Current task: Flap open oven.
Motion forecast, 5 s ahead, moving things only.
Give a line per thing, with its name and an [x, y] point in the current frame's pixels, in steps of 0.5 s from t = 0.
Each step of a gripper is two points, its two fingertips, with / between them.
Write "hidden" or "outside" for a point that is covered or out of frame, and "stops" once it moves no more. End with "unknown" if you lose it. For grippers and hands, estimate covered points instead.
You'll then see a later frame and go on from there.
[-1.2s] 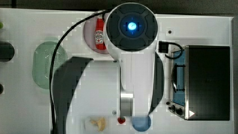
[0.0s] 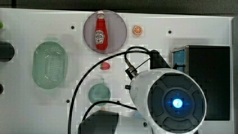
blue oven door with black handle: [179, 77] [179, 77] [179, 77] [179, 77] [179, 77] [179, 77] [179, 77] [176, 77] [165, 77] [159, 77] [158, 77]
gripper: [142, 89]/[136, 81] [150, 91]/[144, 84] [180, 83]/[173, 80] [191, 86]/[184, 85] [189, 84]/[183, 83] [184, 83]/[178, 82] [183, 81]/[177, 81] [170, 78]/[164, 79] [156, 77]/[151, 77] [144, 81]/[140, 81] [141, 76]/[137, 76]

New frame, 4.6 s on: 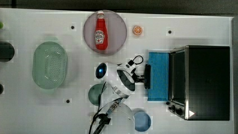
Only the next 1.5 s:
gripper: [144, 80]/[139, 81] [139, 74]/[135, 73] [129, 65]/[124, 61] [137, 72]/[132, 66]

